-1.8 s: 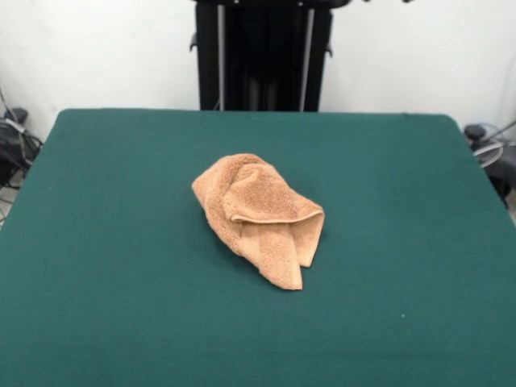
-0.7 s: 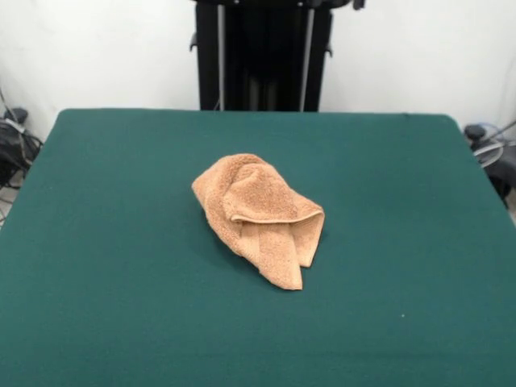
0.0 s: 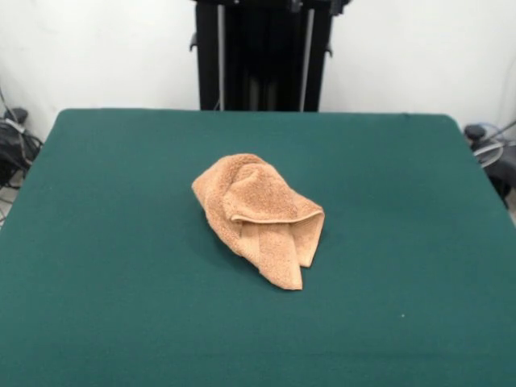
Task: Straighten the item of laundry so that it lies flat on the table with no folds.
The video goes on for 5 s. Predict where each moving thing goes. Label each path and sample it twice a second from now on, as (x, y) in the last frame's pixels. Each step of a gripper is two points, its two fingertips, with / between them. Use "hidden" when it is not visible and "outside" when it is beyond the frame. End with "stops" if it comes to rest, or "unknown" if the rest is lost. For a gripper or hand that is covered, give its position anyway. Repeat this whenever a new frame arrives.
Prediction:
gripper: (337, 13)/(305, 11) (326, 13)/(294, 10) (326, 11)/(294, 9) (329, 4)/(297, 2) outside outside (325, 7)/(295, 4) (323, 38)/(291, 35) (322, 65)/(289, 63) (327, 85)/(294, 83) (325, 98)/(293, 96)

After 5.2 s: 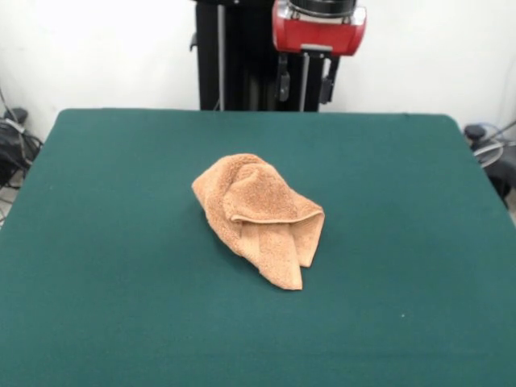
gripper: (324, 101)/(293, 99) (321, 108)/(289, 106) (316, 117)/(285, 115) (310, 124)/(278, 121) (307, 125)/(276, 123) (297, 131)/(266, 129) (283, 149)/(251, 146) (291, 174)/(257, 171) (293, 179)/(258, 175) (283, 179)/(249, 175) (280, 187)/(245, 182)

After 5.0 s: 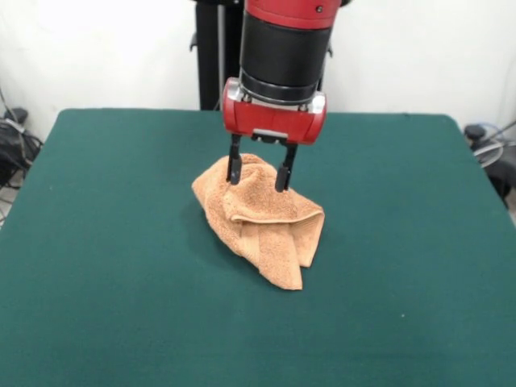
gripper: (280, 187)/(245, 182) (278, 198)/(244, 193) (278, 204)/(245, 199) (279, 213)/(246, 209) (280, 223)/(247, 219) (281, 224)/(249, 219) (283, 211)/(250, 207) (286, 191)/(254, 187) (275, 188)/(244, 184) (262, 192)/(231, 187) (263, 196)/(234, 191)

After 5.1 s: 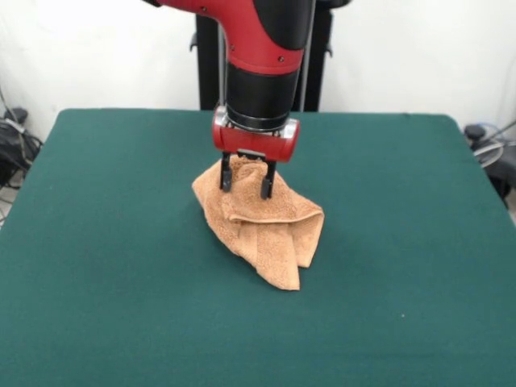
gripper: (264, 197)/(234, 192) (264, 197)/(235, 192) (251, 195)/(249, 194) (250, 195)/(250, 195) (254, 194)/(254, 194) (261, 193)/(261, 193) (261, 193)/(260, 192) (274, 195)/(244, 190) (262, 195)/(232, 190) (241, 204)/(212, 198) (240, 220)/(212, 214)

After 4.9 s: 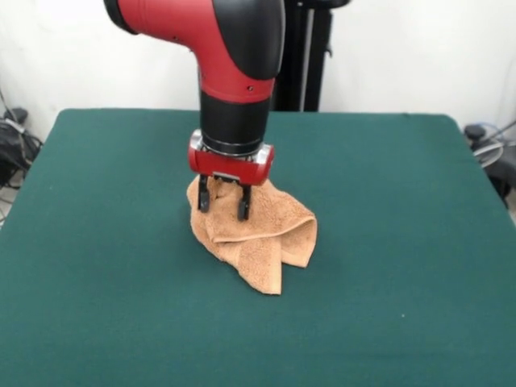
gripper: (240, 218)/(212, 212) (239, 226)/(210, 220) (225, 225)/(225, 225) (225, 226)/(225, 226) (241, 222)/(240, 222) (261, 220)/(229, 215) (262, 216)/(231, 211) (262, 216)/(231, 210) (263, 215)/(231, 210) (269, 205)/(237, 199) (280, 209)/(248, 204)

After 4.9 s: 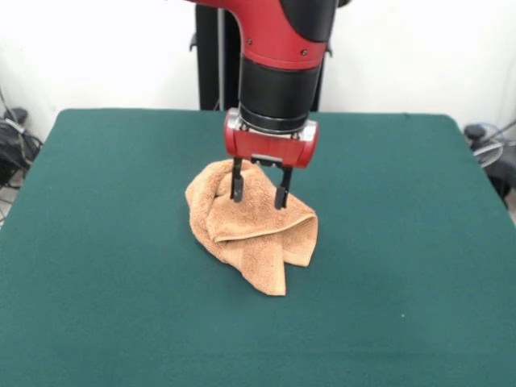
gripper: (279, 207)/(247, 202) (275, 220)/(242, 215) (246, 219)/(212, 213) (233, 215)/(199, 208) (246, 205)/(214, 199) (265, 191)/(234, 186) (270, 180)/(240, 175) (269, 179)/(239, 174) (261, 184)/(232, 179) stops

